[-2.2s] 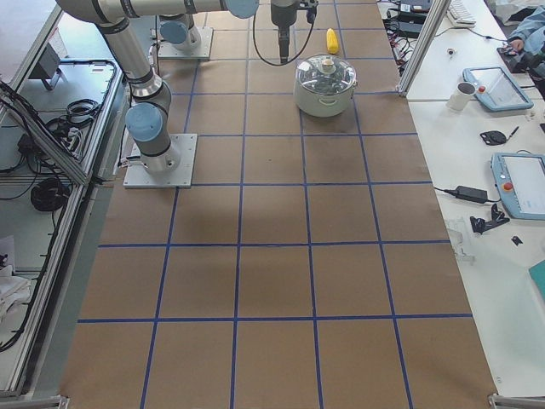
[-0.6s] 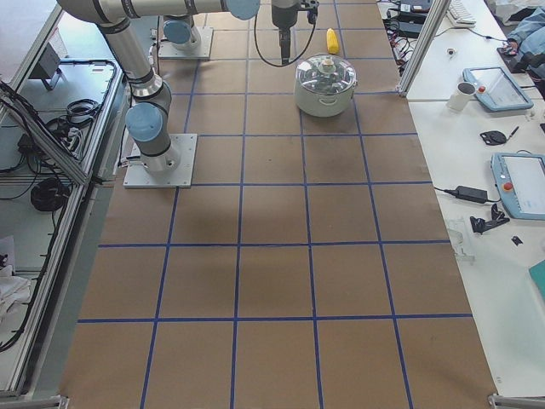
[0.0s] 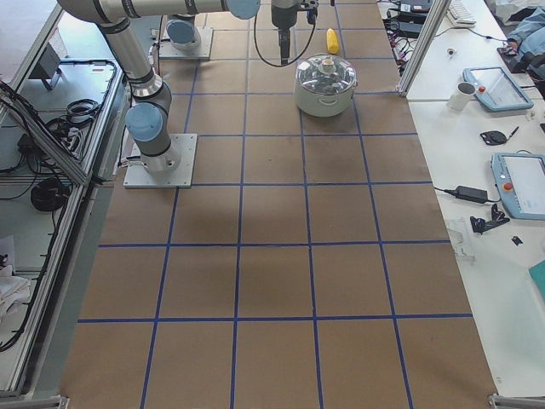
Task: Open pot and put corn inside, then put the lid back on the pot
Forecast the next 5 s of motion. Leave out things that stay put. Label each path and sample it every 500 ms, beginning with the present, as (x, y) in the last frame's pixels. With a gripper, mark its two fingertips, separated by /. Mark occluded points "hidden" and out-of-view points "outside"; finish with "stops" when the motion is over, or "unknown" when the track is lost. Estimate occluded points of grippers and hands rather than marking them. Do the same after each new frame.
glass pot lid: (325, 72) (325, 72) (325, 72) (325, 72) (325, 70) (325, 64) (324, 59) (305, 59) (288, 62) (286, 66) (289, 67)
yellow corn cob: (332, 41) (332, 41) hidden hidden hidden hidden (332, 41) (336, 24) (339, 15) (337, 30) (333, 51)
left gripper: (284, 65)/(284, 58) (291, 65)/(291, 58) (308, 67)/(307, 60) (324, 70)/(324, 62) (331, 67)/(331, 60) (330, 61)/(330, 55) (329, 54)/(329, 49) (312, 52)/(312, 48) (298, 53)/(298, 49) (296, 58)/(296, 53) (299, 59)/(299, 55)
right gripper: (332, 6)/(316, 6) (336, 21)/(320, 21) (338, 29)/(322, 29) (339, 38)/(323, 38) (339, 41)/(324, 41) (338, 41)/(326, 41) (337, 40)/(327, 40) (340, 22)/(330, 23) (341, 11)/(331, 13) (339, 22)/(328, 24) (336, 42)/(325, 44)

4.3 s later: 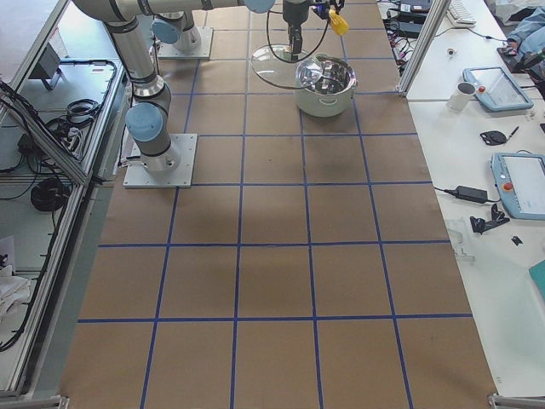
glass pot lid: (285, 66) (288, 67) (290, 68) (291, 68) (291, 68) (291, 68) (297, 68) (304, 67) (312, 68) (319, 68) (324, 68)
yellow corn cob: (338, 23) (335, 43) (331, 63) (330, 72) (329, 79) (327, 83) stops
left gripper: (295, 57)/(295, 53) (298, 58)/(298, 54) (301, 60)/(301, 55) (301, 60)/(301, 55) (301, 60)/(301, 55) (301, 60)/(301, 55) (307, 60)/(307, 55) (313, 60)/(313, 55) (319, 61)/(319, 57) (326, 62)/(326, 58) (329, 63)/(329, 59)
right gripper: (340, 14)/(330, 17) (337, 34)/(327, 37) (335, 54)/(324, 56) (335, 62)/(324, 64) (337, 67)/(323, 68) (340, 64)/(320, 66) outside outside outside outside outside

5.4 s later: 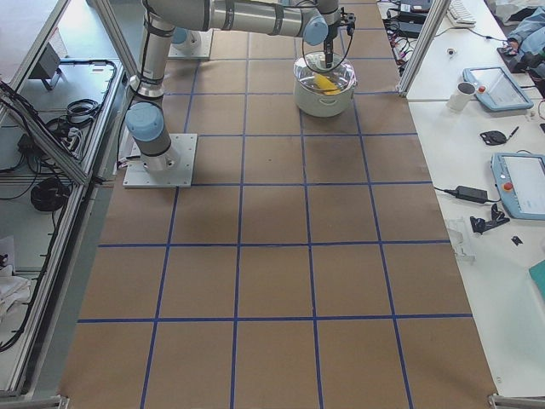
left gripper: (329, 64)/(329, 60) (329, 64)/(329, 60) (329, 65)/(329, 61) (330, 66)/(330, 61) (330, 67)/(330, 62) (330, 68)/(330, 63) (331, 68)/(330, 64) (331, 69)/(330, 63) (332, 69)/(331, 63) (325, 68)/(324, 60) (306, 62)/(305, 55)

